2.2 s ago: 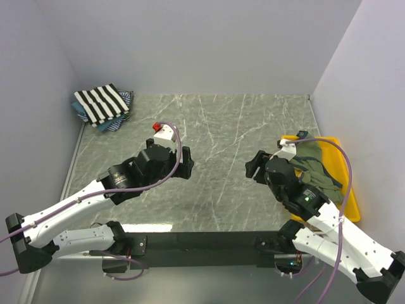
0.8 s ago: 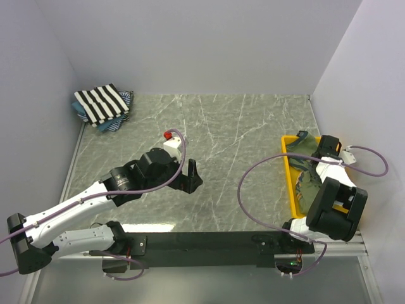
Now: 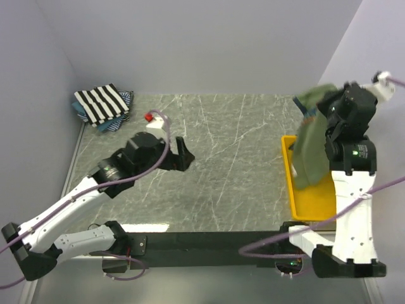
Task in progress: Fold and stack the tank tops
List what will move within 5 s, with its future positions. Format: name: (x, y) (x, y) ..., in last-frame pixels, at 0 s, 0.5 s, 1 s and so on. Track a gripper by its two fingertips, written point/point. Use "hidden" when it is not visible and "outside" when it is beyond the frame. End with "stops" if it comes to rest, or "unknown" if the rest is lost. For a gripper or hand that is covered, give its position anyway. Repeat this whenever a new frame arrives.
olive green tank top: (314, 137) (244, 166) (187, 188) (187, 187) (187, 187) (185, 185) (185, 176) (188, 144) (191, 131) (197, 121) (199, 114)
robot's left gripper: (173, 153)/(194, 157) (147, 137)/(169, 135) (159, 165)/(175, 162) (152, 189)/(167, 180) (160, 178)/(163, 176) (162, 148)/(162, 148) (156, 132)/(156, 132) (128, 81)/(128, 81) (122, 76)/(122, 76) (121, 69)/(121, 69) (78, 40)/(78, 40)
robot's right gripper: (330, 93)/(330, 93) (268, 55)/(268, 55) (232, 127)/(242, 129) (211, 179)/(219, 179) (208, 186)/(215, 187) (207, 190)/(216, 190) (211, 180)/(211, 180) (236, 144)/(236, 144) (250, 129)/(250, 129) (263, 109)/(263, 109) (286, 86)/(286, 86)

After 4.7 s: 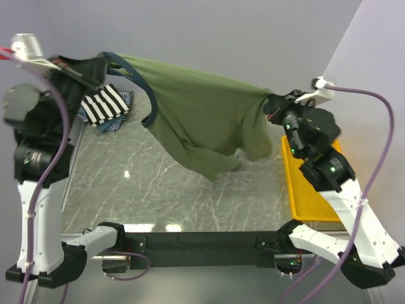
olive green tank top: (200, 115) (199, 112) (166, 125) (169, 118) (193, 133) (194, 148) (196, 149) (196, 149) (200, 147) (208, 133) (210, 126)
robot's left gripper: (105, 55)/(105, 55) (76, 34)/(76, 34) (57, 33)/(57, 33) (48, 36)/(48, 36) (207, 70)/(207, 70) (183, 90)/(183, 90) (181, 105)/(189, 99) (168, 100)/(178, 93) (158, 152)/(165, 146) (172, 167)/(178, 162) (195, 170)/(199, 166)
robot's right gripper: (272, 94)/(272, 94) (287, 83)/(287, 83) (224, 93)/(224, 93) (209, 90)/(209, 90) (228, 114)/(234, 117) (200, 172)/(208, 172) (189, 206)/(197, 205) (189, 208)/(190, 208) (219, 195)/(219, 195) (234, 125)/(234, 125) (219, 87)/(219, 87)

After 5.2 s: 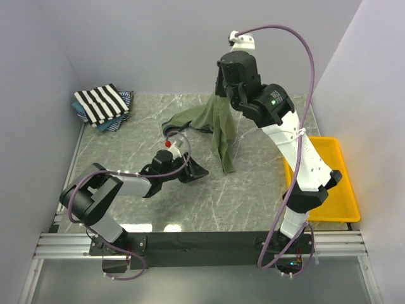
olive green tank top: (210, 123) (212, 120) (213, 117) (212, 117) (212, 116) (213, 116) (201, 118) (194, 108) (188, 94) (191, 79) (194, 85)
robot's left gripper: (203, 175)/(208, 172) (213, 168)/(222, 165) (211, 169)/(219, 168) (214, 168)/(221, 167) (213, 166)/(216, 166) (192, 160)/(192, 160) (102, 101)/(102, 101) (100, 64)/(100, 64) outside outside (134, 83)/(134, 83)
robot's right gripper: (222, 79)/(222, 79) (228, 61)/(228, 61) (228, 59)/(228, 59) (228, 59)/(228, 59) (228, 60)/(228, 60) (247, 55)/(247, 55) (316, 63)/(316, 63) (312, 53)/(312, 53) (281, 7)/(281, 7) outside (265, 81)/(265, 81)

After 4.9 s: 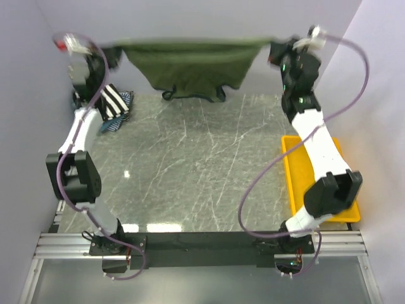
olive green tank top: (193, 67) (196, 133) (197, 143) (198, 146) (199, 148) (199, 150) (199, 150) (199, 150) (199, 150) (199, 150) (202, 151)
robot's left gripper: (123, 43)/(123, 43) (148, 140)/(148, 140) (148, 180)/(148, 180) (142, 175)/(142, 175) (146, 181)/(148, 179) (145, 181)/(149, 177) (142, 186)/(147, 180) (143, 195)/(147, 190) (144, 198)/(148, 193) (144, 190)/(144, 190) (143, 185)/(143, 185)
robot's right gripper: (274, 41)/(274, 41) (257, 151)/(257, 151) (258, 183)/(258, 183) (266, 171)/(266, 171) (267, 179)/(271, 181) (263, 191)/(268, 194) (256, 184)/(262, 186) (257, 186)/(263, 189) (258, 188)/(258, 188) (267, 171)/(267, 171) (273, 173)/(273, 173)

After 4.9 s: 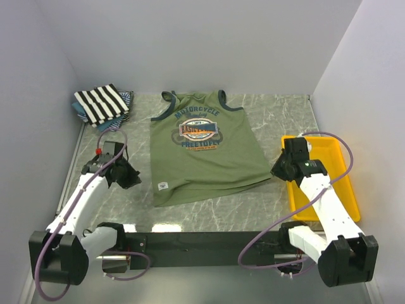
olive green tank top: (202, 151) (202, 152) (202, 152) (204, 150) (206, 155) (207, 159) stops
robot's left gripper: (140, 181)/(140, 181) (151, 202)/(158, 196) (154, 204)/(158, 202) (149, 189)/(149, 189) (144, 188)/(144, 188) (147, 205)/(152, 201) (157, 194)/(158, 193) (166, 198)/(170, 196) stops
robot's right gripper: (273, 173)/(273, 173) (270, 179)/(270, 179) (269, 177)/(269, 177) (271, 176)/(271, 176) (283, 178)/(283, 178) (281, 187)/(284, 190) (231, 190)/(233, 190) (206, 199)/(207, 198) (201, 203)/(203, 202) (200, 202)/(203, 200) (199, 200)/(203, 198)

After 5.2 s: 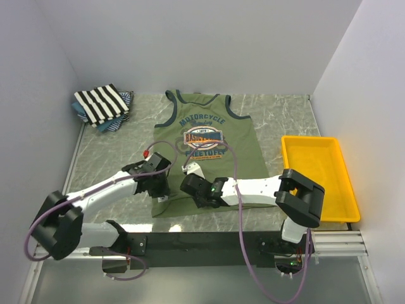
robot's left gripper: (164, 195)/(169, 193) (175, 189)/(180, 188) (182, 205)/(185, 205) (179, 213)/(179, 213) (178, 214)/(178, 214) (177, 214)/(177, 214) (177, 214)/(177, 214) (175, 215)/(175, 215) stops
robot's right gripper: (198, 200)/(201, 198) (199, 201)/(201, 200) (200, 200)/(200, 200) (199, 199)/(202, 198) (200, 199)/(204, 197) (202, 198)/(202, 198) (205, 200)/(205, 200) (213, 195)/(213, 195) (210, 200)/(213, 199) (209, 204)/(213, 202) (211, 203)/(211, 203)

